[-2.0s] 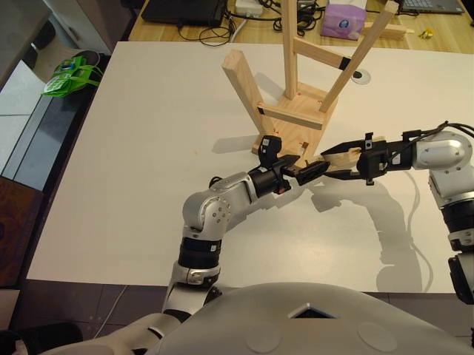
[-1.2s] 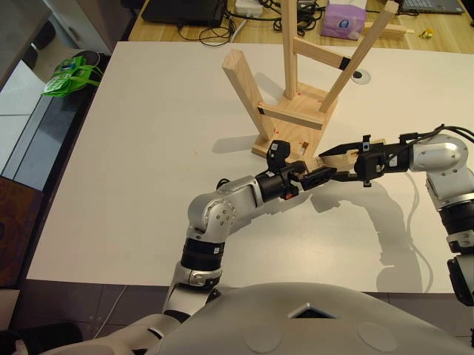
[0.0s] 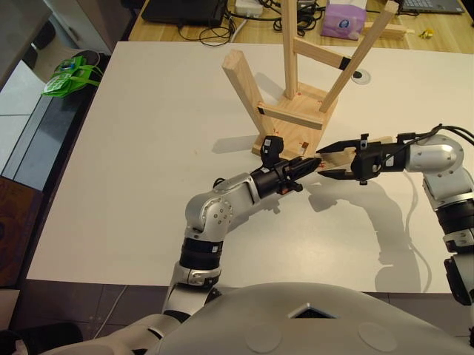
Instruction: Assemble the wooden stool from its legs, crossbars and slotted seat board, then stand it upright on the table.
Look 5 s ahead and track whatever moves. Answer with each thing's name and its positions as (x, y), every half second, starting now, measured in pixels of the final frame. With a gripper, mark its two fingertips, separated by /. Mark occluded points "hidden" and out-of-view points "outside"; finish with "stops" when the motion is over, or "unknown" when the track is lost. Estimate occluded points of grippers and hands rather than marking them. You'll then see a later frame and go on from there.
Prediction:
wooden stool frame: (298, 96) (298, 96) (298, 96) (298, 96) (298, 96) (298, 96) (298, 96) (299, 96) (303, 97) (314, 99) (319, 99)
slotted wooden leg: (347, 154) (348, 152) (340, 144) (339, 144) (346, 142) (353, 141) (362, 134) (370, 126) (383, 121) (409, 115) (411, 113)
left gripper: (312, 158)/(321, 160) (313, 157)/(322, 157) (306, 154)/(312, 155) (299, 157)/(306, 158) (301, 158)/(309, 159) (304, 159)/(311, 160) (300, 161)/(308, 162) (269, 167)/(283, 172) (245, 139)/(267, 148) (274, 149)/(296, 163) (283, 150)/(306, 164)
right gripper: (315, 152)/(318, 172) (365, 142)/(361, 173) (390, 151)/(383, 160) (389, 121)/(374, 138) (384, 115)/(373, 134) (383, 111)/(380, 130) (390, 106)/(387, 123) (400, 101)/(395, 117) (413, 96)/(408, 112) (442, 89)/(437, 106) (440, 87)/(437, 103)

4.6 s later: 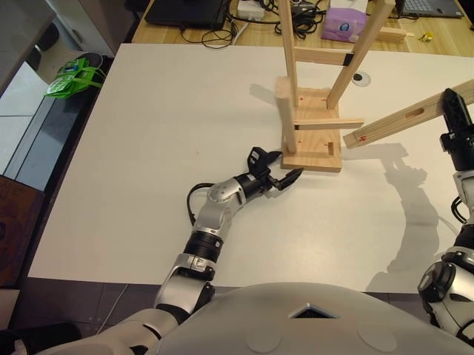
slotted wooden leg: (415, 114) (410, 113) (405, 111) (409, 110) (412, 108) (407, 105) (403, 103) (401, 100) stops
left gripper: (282, 152)/(304, 169) (283, 149)/(307, 163) (285, 146)/(310, 158) (285, 146)/(311, 157) (283, 146)/(309, 157) (281, 145)/(308, 156) (280, 145)/(306, 154) (279, 143)/(305, 153) (281, 141)/(307, 151) (281, 139)/(308, 149) (280, 137)/(308, 146)
right gripper: (448, 88)/(444, 104) (439, 87)/(436, 102) (429, 86)/(428, 101) (432, 85)/(431, 99) (431, 85)/(434, 98) (419, 83)/(429, 95) (410, 79)/(424, 90) (408, 76)/(422, 88) (404, 78)/(419, 89) stops

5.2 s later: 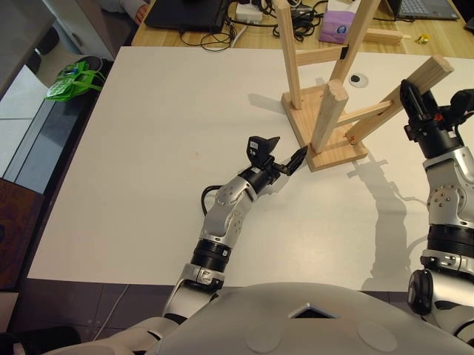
slotted wooden leg: (400, 101) (399, 101) (399, 101) (398, 100) (398, 99) (399, 97) (399, 95) (398, 91) stops
left gripper: (280, 137)/(307, 146) (294, 126)/(318, 137) (307, 115)/(330, 129) (316, 109)/(336, 123) (317, 110)/(336, 122) (319, 108)/(338, 120) (318, 105)/(338, 118) (313, 102)/(337, 116) (311, 102)/(337, 116) (312, 106)/(337, 121) (312, 111)/(337, 126)
right gripper: (404, 79)/(418, 90) (403, 79)/(418, 90) (402, 80)/(417, 90) (401, 80)/(417, 90) (402, 78)/(417, 89) (403, 76)/(418, 87) (393, 89)/(412, 95) (370, 123)/(393, 116) (351, 132)/(372, 121) (341, 106)/(348, 101) (354, 85)/(358, 81)

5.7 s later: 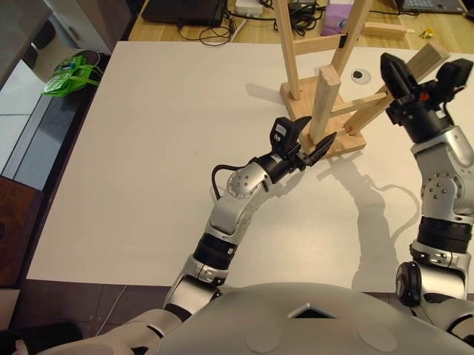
wooden stool frame: (324, 88) (323, 89) (323, 89) (324, 89) (318, 106) (323, 153) (335, 158) (338, 163) (338, 163) (339, 157) (341, 151)
slotted wooden leg: (396, 89) (395, 89) (395, 89) (395, 87) (395, 89) (392, 119) (403, 121) (411, 131) (411, 131) (402, 118) (392, 106)
left gripper: (312, 117)/(336, 132) (269, 145)/(297, 160) (270, 141)/(303, 160) (265, 137)/(299, 154) (247, 133)/(280, 149) (225, 158)/(253, 176) (228, 160)/(256, 178) (227, 163)/(256, 179) (232, 160)/(258, 172) (242, 167)/(258, 175) (251, 173)/(258, 177)
right gripper: (381, 57)/(385, 53) (346, 137)/(356, 130) (310, 138)/(328, 127) (309, 134)/(327, 130) (320, 155)/(337, 150) (330, 200)/(336, 189) (341, 203)/(353, 177) (357, 229)/(364, 197) (414, 233)/(421, 200) (405, 214)/(410, 193) (397, 195)/(399, 186)

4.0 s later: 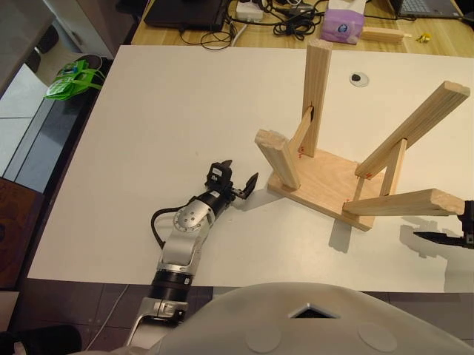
wooden stool frame: (338, 163) (339, 157) (341, 151) (342, 148) stops
slotted wooden leg: (411, 131) (402, 118) (392, 106) (387, 98) (387, 98) (387, 98) (388, 100) (392, 105) stops
left gripper: (232, 160)/(258, 172) (242, 167)/(258, 175) (251, 173)/(258, 177) (249, 173)/(250, 175) (254, 176)/(255, 178) (265, 185)/(266, 187) (270, 190)/(272, 192) (270, 189)/(272, 191) (264, 181)/(266, 183) (265, 181)/(267, 184) (270, 180)/(271, 183)
right gripper: (414, 233)/(421, 200) (405, 214)/(410, 193) (397, 195)/(399, 186) (394, 184)/(395, 181) (393, 185)/(393, 183) (386, 189)/(387, 186) (382, 196)/(382, 193) (378, 203)/(379, 200) (375, 204)/(375, 201) (376, 197)/(377, 194) (378, 194)/(379, 191)

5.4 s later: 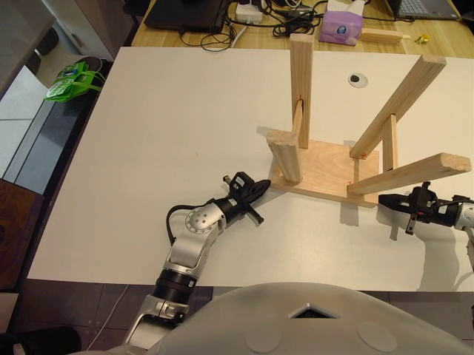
wooden stool frame: (339, 149) (340, 149) (335, 149) (334, 152) (330, 149) (330, 134) (330, 117) (328, 101) (326, 98) (327, 97) (321, 118)
slotted wooden leg: (398, 107) (399, 107) (396, 108) (393, 109) (387, 106) (381, 95) (375, 89) (363, 92) (355, 97) (354, 100) (341, 125)
left gripper: (270, 180)/(271, 182) (270, 179)/(272, 181) (267, 178)/(268, 180) (265, 184)/(267, 186) (262, 183)/(264, 185) (260, 173)/(261, 175) (258, 159)/(260, 161) (252, 141)/(253, 143) (249, 133)/(251, 135) (251, 130)/(253, 132) (250, 124)/(251, 126)
right gripper: (378, 200)/(379, 196) (380, 205)/(381, 203) (373, 209)/(373, 206) (373, 210)/(373, 207) (370, 205)/(371, 202) (373, 197)/(373, 195) (375, 187)/(376, 184) (376, 173)/(377, 170) (378, 164)/(379, 160) (381, 160)/(383, 157) (386, 152)/(387, 149)

